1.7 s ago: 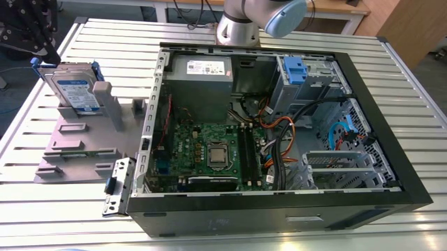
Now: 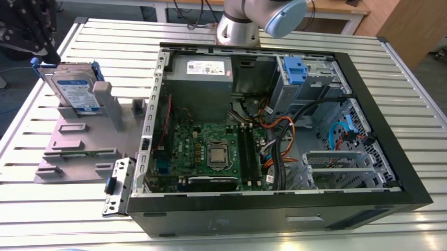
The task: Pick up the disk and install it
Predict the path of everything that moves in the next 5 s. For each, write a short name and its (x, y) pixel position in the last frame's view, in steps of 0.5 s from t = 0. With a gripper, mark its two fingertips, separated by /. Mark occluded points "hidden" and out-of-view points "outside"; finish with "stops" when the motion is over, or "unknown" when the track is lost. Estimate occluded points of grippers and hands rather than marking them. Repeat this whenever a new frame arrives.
gripper: (55, 62)/(55, 63) (55, 62)/(55, 63) (55, 62)/(55, 63) (55, 62)/(55, 63) (55, 62)/(54, 63) (58, 58)/(52, 67) (60, 54)/(48, 70) stops

